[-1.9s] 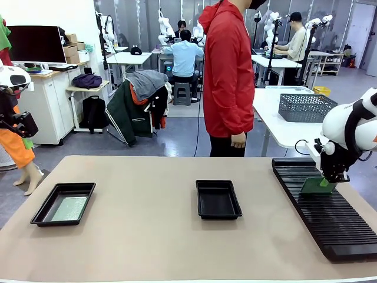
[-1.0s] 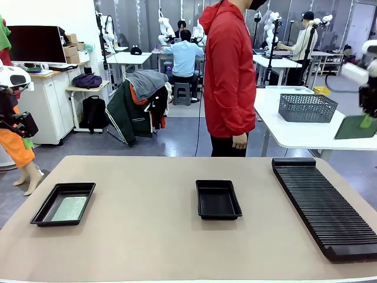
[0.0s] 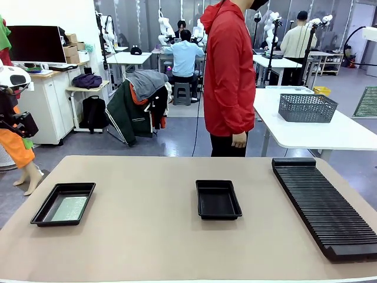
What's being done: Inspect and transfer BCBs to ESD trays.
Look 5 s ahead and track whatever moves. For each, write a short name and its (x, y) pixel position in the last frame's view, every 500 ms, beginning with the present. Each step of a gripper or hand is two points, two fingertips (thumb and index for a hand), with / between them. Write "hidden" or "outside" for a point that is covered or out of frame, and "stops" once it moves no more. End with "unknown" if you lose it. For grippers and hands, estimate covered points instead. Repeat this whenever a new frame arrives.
green circuit board: (376, 102) (376, 102) (373, 103) (364, 104) (329, 114) (287, 138) (253, 159) (231, 173) (223, 187) (219, 189) (215, 192)
human hand: (245, 146)/(242, 147) (246, 141)/(243, 143) (247, 137)/(244, 139) (247, 134)/(244, 136) (245, 134)/(242, 136) (246, 134)/(243, 136) (245, 133)/(242, 135) (244, 133)/(242, 135) (243, 133)/(240, 136) stops
robot's right gripper: outside outside outside (368, 103)/(368, 103) (329, 115)/(329, 114) (287, 138)/(286, 138) (251, 159)/(251, 158) (231, 173)/(231, 173) (223, 188)/(223, 187) (219, 190)/(219, 189) (215, 192)/(215, 192)

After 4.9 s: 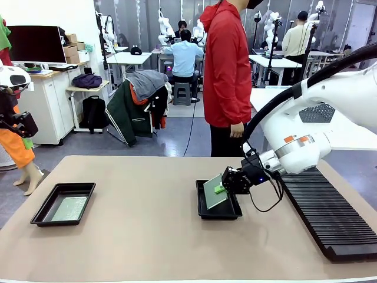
green circuit board: (216, 191) (214, 195) (213, 196) (214, 196) (217, 198) (218, 200) (219, 203) stops
human hand: (243, 135)/(240, 137) (244, 137)/(240, 140) (246, 141)/(243, 143) (248, 145)/(245, 147) stops
robot's right gripper: (216, 192)/(216, 191) (214, 195)/(214, 195) (214, 197)/(213, 196) (214, 197)/(213, 196) (219, 197)/(213, 192) (224, 195)/(211, 186) (245, 186)/(221, 180) (252, 180)/(226, 174) stops

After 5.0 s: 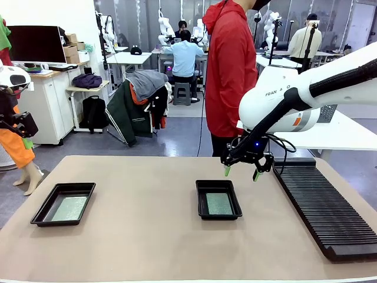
human hand: (250, 146)/(246, 147) (249, 146)/(246, 147) (249, 146)/(245, 147) (249, 145)/(245, 147) (249, 145)/(245, 147) (248, 146)/(245, 147) (248, 145)/(245, 147) (249, 144)/(245, 146) (249, 142)/(246, 144) (251, 140)/(247, 142) (252, 138)/(248, 139)
robot's left gripper: (28, 148)/outside (28, 148)/outside (28, 148)/outside (43, 142)/(8, 140) (84, 138)/(49, 139) (127, 138)/(94, 140) (167, 146)/(136, 148) (187, 162)/(159, 163) (202, 176)/(175, 177) (208, 188)/(182, 189) (210, 196)/(185, 196)
robot's right gripper: (253, 180)/(227, 174) (253, 180)/(227, 174) (253, 179)/(227, 174) (261, 172)/(236, 163) (271, 172)/(250, 158) (286, 174)/(267, 159) (292, 176)/(274, 161) stops

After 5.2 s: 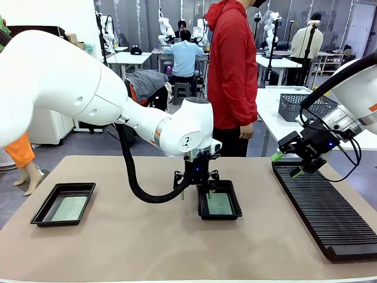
human hand: (252, 137)/(249, 139) (250, 135)/(246, 137) (246, 133)/(242, 135) (245, 133)/(241, 134) (244, 133)/(241, 135) (243, 135)/(241, 137) (244, 138)/(241, 139) (244, 140)/(242, 142) (246, 144)/(242, 145) stops
robot's left gripper: (209, 197)/(184, 197) (210, 197)/(185, 197) (210, 196)/(186, 196) (210, 199)/(189, 198) (207, 197)/(191, 197) (204, 199)/(193, 198) (202, 199)/(196, 198) (198, 199)/(197, 199) stops

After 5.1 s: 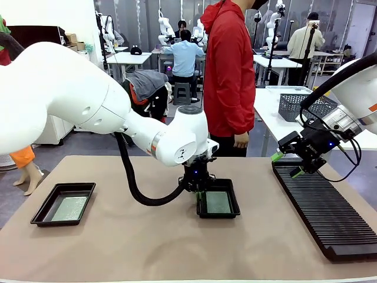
green circuit board: (218, 202) (212, 203) (203, 200) (193, 198) (174, 198) (156, 198) (139, 200) (127, 204) (122, 206) (121, 208) (121, 210)
black plastic tray: (217, 199) (210, 200) (201, 196) (191, 193) (172, 193) (153, 193) (135, 196) (122, 199) (118, 201) (117, 204) (117, 205)
robot's left gripper: (199, 196)/(198, 196) (194, 197)/(193, 198) (185, 193)/(184, 194) (176, 190)/(175, 190) (161, 191)/(160, 191) (140, 190)/(139, 191) (118, 191)/(118, 191) (108, 198)/(107, 198) (102, 200)/(101, 200) (101, 203)/(100, 203) (102, 203)/(101, 203)

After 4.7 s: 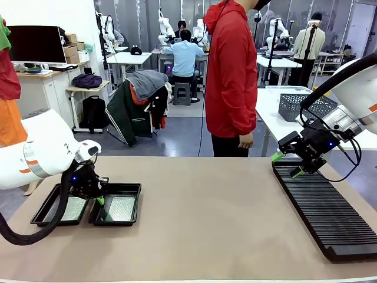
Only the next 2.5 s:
robot's left gripper: (101, 203)/(101, 203) (104, 203)/(101, 203) (109, 200)/(94, 203) (111, 190)/(85, 192) (102, 185)/(72, 183) (102, 180)/(72, 178)

